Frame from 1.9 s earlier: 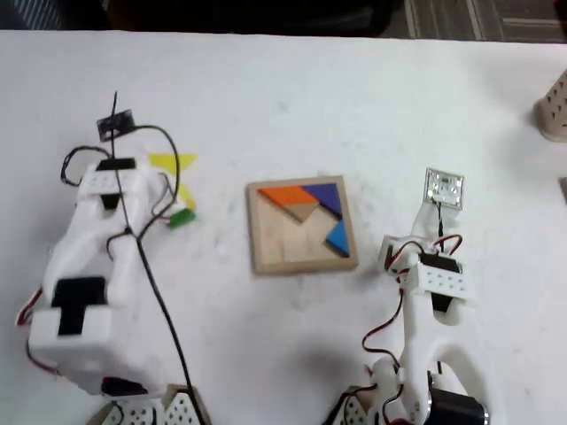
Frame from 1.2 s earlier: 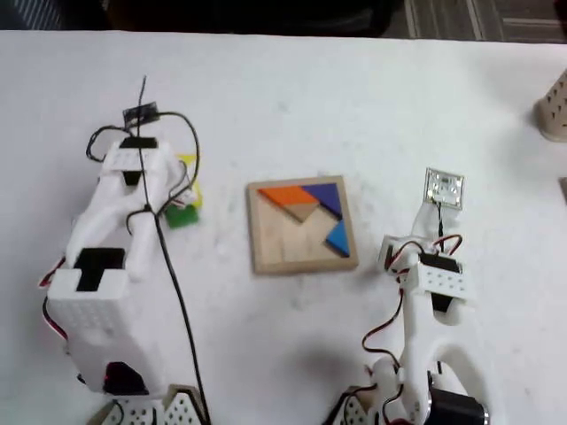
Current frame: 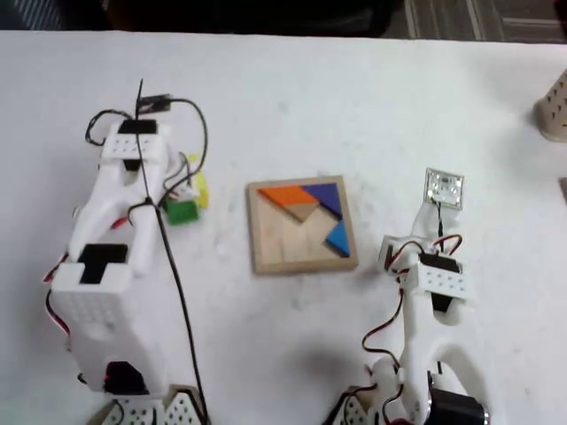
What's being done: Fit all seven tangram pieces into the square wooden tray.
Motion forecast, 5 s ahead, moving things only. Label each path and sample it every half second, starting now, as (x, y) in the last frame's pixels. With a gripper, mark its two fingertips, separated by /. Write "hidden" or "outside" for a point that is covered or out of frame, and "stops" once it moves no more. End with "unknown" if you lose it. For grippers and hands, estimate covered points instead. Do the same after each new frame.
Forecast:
left gripper: (204, 207)/(159, 206) (205, 212)/(160, 211) (196, 213)/(165, 211) (187, 215)/(169, 212) (189, 218)/(167, 213) (193, 218)/(163, 213) (200, 208)/(162, 208) (217, 208)/(163, 212) (205, 208)/(156, 213) (190, 217)/(155, 216) (177, 220)/(155, 216)

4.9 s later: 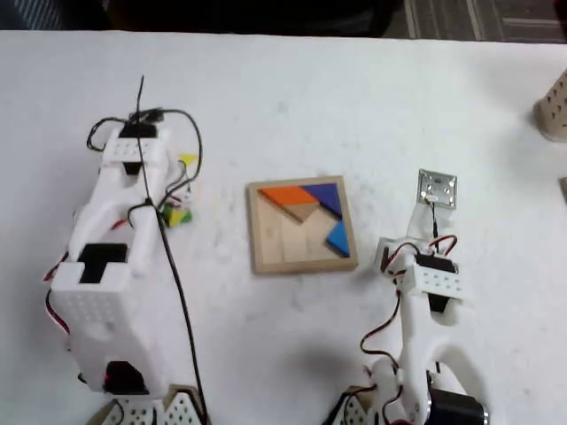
left gripper: (175, 223)/(157, 218) (187, 206)/(149, 210) (193, 209)/(150, 211) (197, 209)/(151, 212) (187, 212)/(154, 212) (179, 216)/(157, 212) (195, 222)/(158, 216) (208, 226)/(160, 218) (210, 224)/(160, 217) (211, 222)/(160, 215) (211, 217)/(161, 213)

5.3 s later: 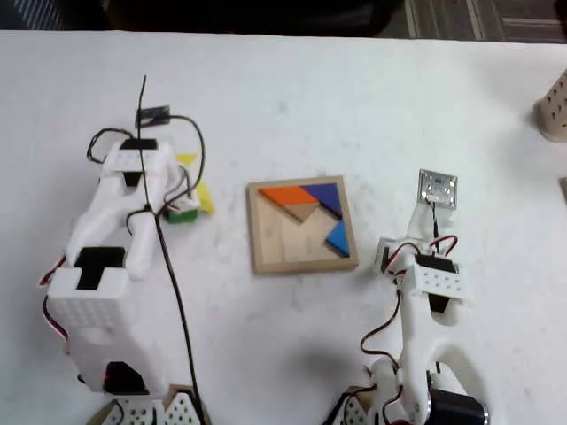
green square tangram piece: (180, 207) (178, 205) (177, 209) (177, 210) (176, 209) (175, 206) (175, 206) (171, 207) (161, 205) stops
left gripper: (211, 212)/(161, 210) (198, 214)/(160, 207) (184, 214)/(160, 208) (185, 214)/(160, 208) (206, 215)/(160, 209) (197, 214)/(159, 208) (195, 215)/(159, 208) (191, 216)/(154, 209) (184, 211)/(147, 206) (194, 208)/(145, 203) (187, 209)/(148, 203)

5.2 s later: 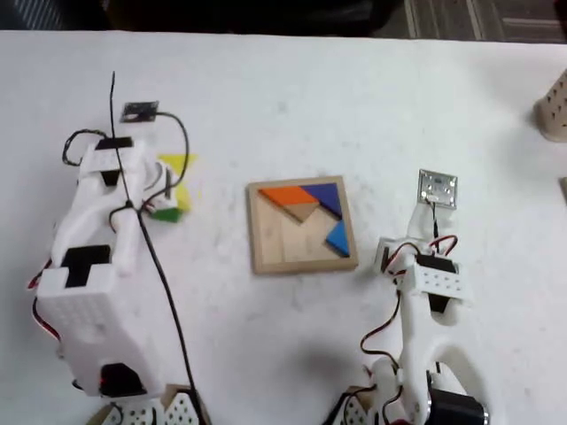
green square tangram piece: (166, 205) (167, 203) (175, 208) (184, 212) (203, 220) (229, 231) (243, 244) (231, 248) (222, 232) (215, 221) hidden
left gripper: (184, 210)/(149, 203) (183, 209)/(151, 201) (190, 213)/(159, 204) (197, 216)/(168, 207) (213, 225)/(188, 214) (236, 239)/(214, 225) (254, 261)/(231, 243) (243, 262)/(220, 243) (236, 243)/(212, 227) (255, 237)/(230, 222) (309, 252)/(281, 232)

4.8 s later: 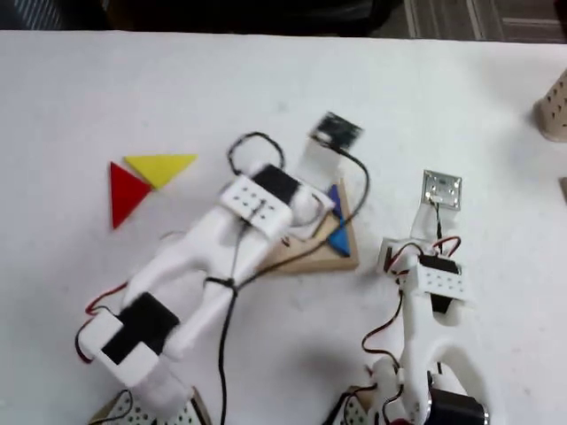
green square tangram piece: hidden hidden (322, 305) (322, 305) (322, 306) (322, 306) hidden (306, 292) (306, 292) (306, 292) hidden
left gripper: (290, 247)/(268, 228) (338, 260)/(300, 238) (314, 230)/(275, 216) (302, 294)/(274, 274) (336, 331)/(289, 302) (342, 321)/(300, 295) (333, 313)/(298, 287) (316, 292)/(289, 272) (309, 284)/(283, 267) (318, 310)/(279, 282) (329, 320)/(284, 287)

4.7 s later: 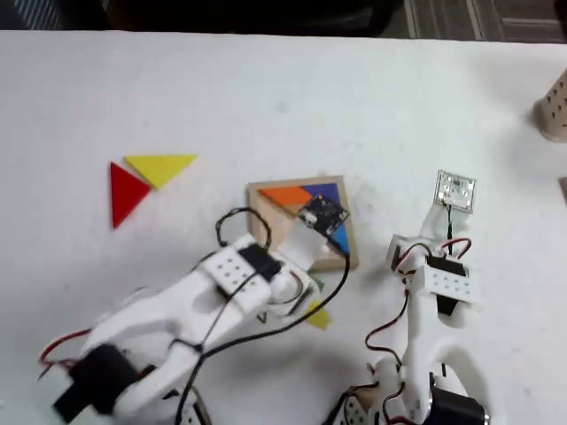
green square tangram piece: (306, 292) hidden hidden hidden hidden hidden hidden hidden (294, 224) stops
left gripper: (325, 328)/(277, 292) (328, 312)/(287, 282) (317, 292)/(290, 271) (318, 289)/(292, 269) (311, 286)/(286, 266) (304, 283)/(281, 263) (322, 265)/(297, 246) (333, 246)/(305, 229) (313, 223)/(280, 213) (295, 215)/(265, 207) (277, 217)/(257, 209)

